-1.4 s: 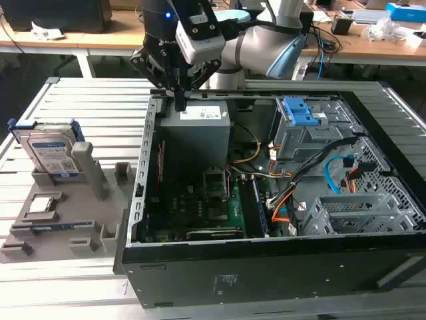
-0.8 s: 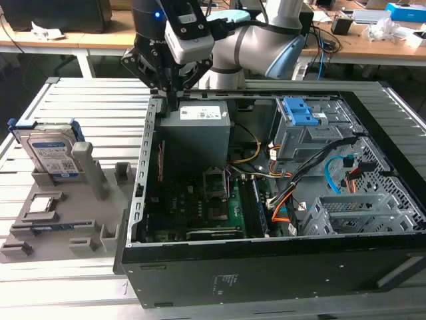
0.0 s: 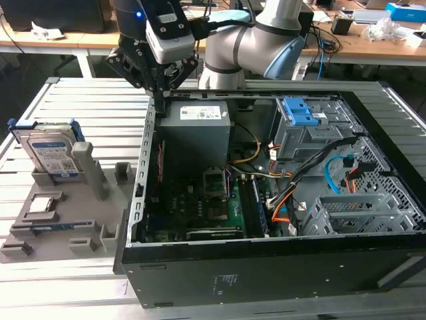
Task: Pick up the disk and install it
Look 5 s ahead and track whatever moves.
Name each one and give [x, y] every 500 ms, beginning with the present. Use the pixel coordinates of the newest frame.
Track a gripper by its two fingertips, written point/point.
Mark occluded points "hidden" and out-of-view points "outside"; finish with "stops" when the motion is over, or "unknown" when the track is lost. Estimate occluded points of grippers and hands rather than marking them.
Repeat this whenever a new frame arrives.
robot gripper: [158, 111]/[163, 111] [154, 111]/[159, 111] [150, 111]/[155, 111] [146, 111]/[150, 111] [140, 111]/[145, 111] [134, 111]/[139, 110] [129, 111]/[133, 110] [123, 111]/[127, 110] [117, 111]/[122, 110] [111, 111]/[116, 110] [105, 111]/[111, 110]

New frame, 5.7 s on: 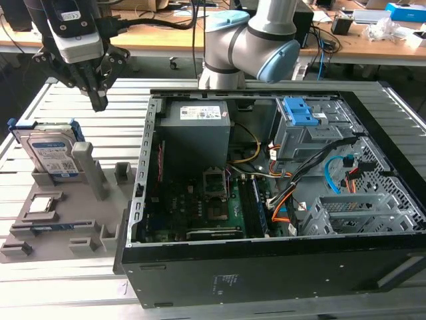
robot gripper: [97, 111]/[102, 110] [91, 111]/[96, 110] [85, 111]/[90, 110] [78, 111]/[84, 110] [71, 111]/[76, 110] [64, 111]/[69, 110] [56, 111]/[61, 110] [50, 111]/[55, 110] [43, 111]/[48, 110] [37, 111]/[42, 110] outside

